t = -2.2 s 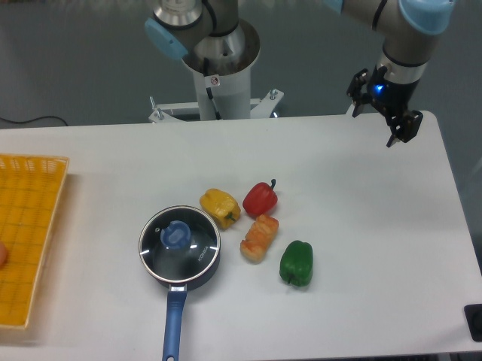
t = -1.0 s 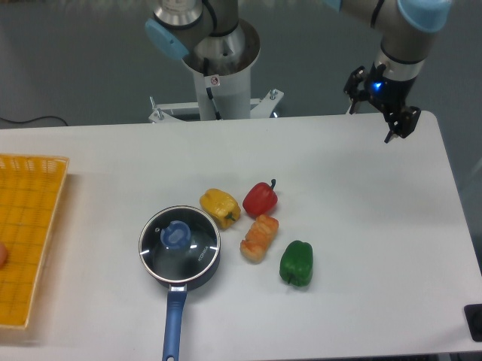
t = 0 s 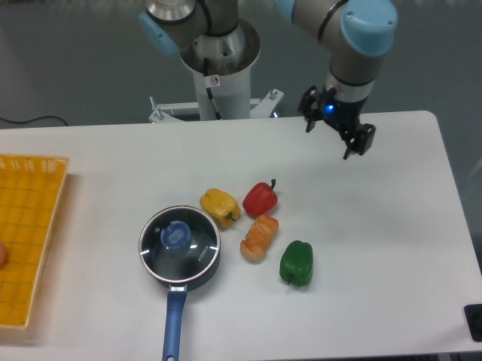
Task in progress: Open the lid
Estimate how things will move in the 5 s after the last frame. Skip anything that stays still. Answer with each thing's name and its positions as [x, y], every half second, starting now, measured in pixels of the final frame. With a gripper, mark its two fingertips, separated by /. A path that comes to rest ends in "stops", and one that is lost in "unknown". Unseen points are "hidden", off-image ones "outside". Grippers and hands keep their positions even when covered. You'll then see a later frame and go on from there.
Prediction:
gripper: [344, 156]/[310, 131] [314, 168]/[282, 141] [276, 184]/[244, 158] [251, 192]/[220, 165] [239, 198]/[209, 171] [224, 217]/[195, 190] [205, 230]/[179, 201] [197, 240]/[172, 210] [193, 248]/[169, 217] [191, 249]/[168, 218] [188, 250]/[165, 220]

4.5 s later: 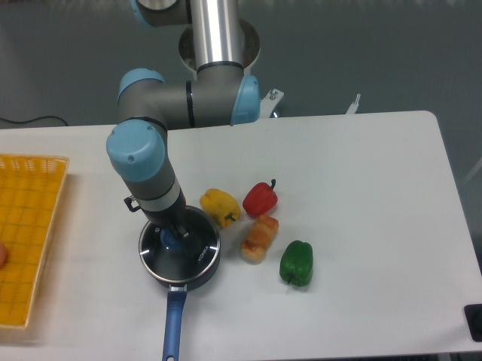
glass lid with blue knob: [179, 244] [179, 244] [179, 244] [179, 244] [179, 244] [179, 244] [179, 244] [178, 243] [178, 243] [181, 242] [199, 234]
gripper: [191, 249]/[168, 218] [188, 250]/[165, 220] [189, 252]/[167, 222] [191, 252]/[168, 221] [190, 253]/[168, 222] [189, 252]/[169, 225] [188, 250]/[171, 227] [187, 249]/[172, 229] [184, 247]/[171, 230] [188, 247]/[174, 229] [208, 236]/[193, 218]

